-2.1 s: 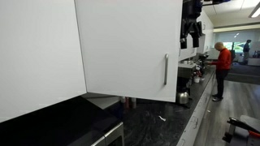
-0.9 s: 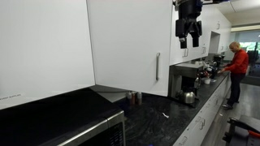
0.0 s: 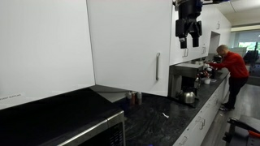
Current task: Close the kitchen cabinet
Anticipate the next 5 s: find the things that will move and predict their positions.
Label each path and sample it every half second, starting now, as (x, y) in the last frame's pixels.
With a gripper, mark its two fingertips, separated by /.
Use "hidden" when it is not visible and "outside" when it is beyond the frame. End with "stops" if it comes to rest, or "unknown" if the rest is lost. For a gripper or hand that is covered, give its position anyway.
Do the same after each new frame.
gripper: (195, 47)/(184, 49) (195, 47)/(184, 49) (198, 42)/(187, 43) (214, 37)/(205, 37) (223, 35)/(217, 36) (219, 37)/(220, 41) (204, 37)/(208, 45) (186, 35)/(191, 44) (166, 34)/(170, 44) (151, 34)/(152, 48) (147, 32)/(146, 48)

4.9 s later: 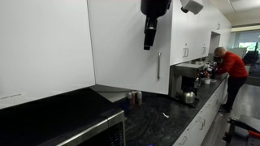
white cabinet door with metal handle: (131, 44) (130, 43) (128, 42) (127, 41) (125, 40) (123, 40) (121, 39) (119, 39) stops
gripper: (147, 32)/(146, 48) (150, 32)/(147, 47) (156, 32)/(151, 45) (158, 32)/(150, 43) (154, 32)/(143, 42) (148, 35)/(137, 43) (145, 36)/(134, 43) (142, 37)/(131, 43) (140, 37)/(129, 43) (140, 41)/(129, 47) (153, 47)/(141, 53)

